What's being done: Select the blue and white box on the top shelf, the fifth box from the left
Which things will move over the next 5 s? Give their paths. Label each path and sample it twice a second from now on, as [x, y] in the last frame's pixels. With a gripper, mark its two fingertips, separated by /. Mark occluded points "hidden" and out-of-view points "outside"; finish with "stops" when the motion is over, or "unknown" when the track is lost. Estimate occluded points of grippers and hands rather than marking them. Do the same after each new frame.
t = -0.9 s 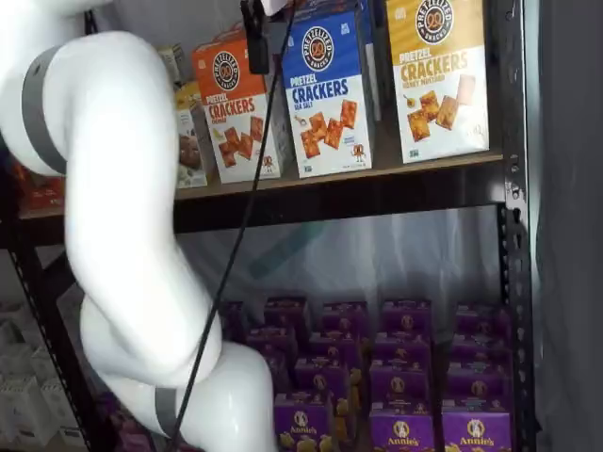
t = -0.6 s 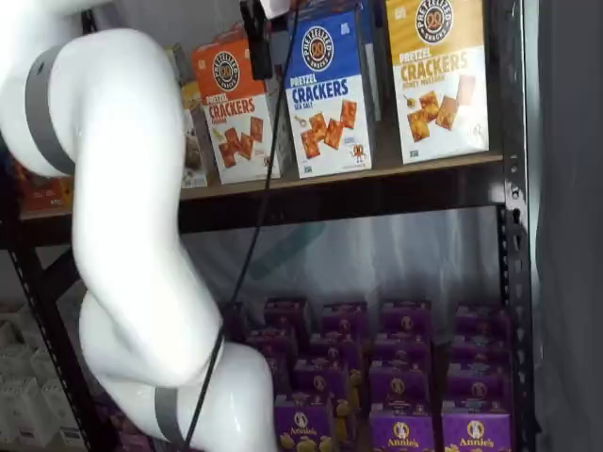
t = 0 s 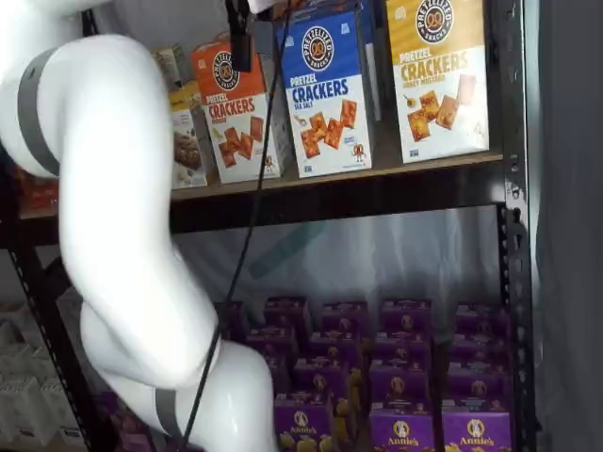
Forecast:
robot gripper with black fingers: [242, 71]/[262, 54] [240, 58]/[260, 42] [261, 36]/[278, 22] [282, 38]/[297, 24] [292, 43]/[308, 28] [293, 48]/[308, 34] [293, 55]/[308, 40] [294, 61]/[309, 46] [294, 64]/[309, 49] [295, 65]/[309, 50] [289, 66]/[303, 52]

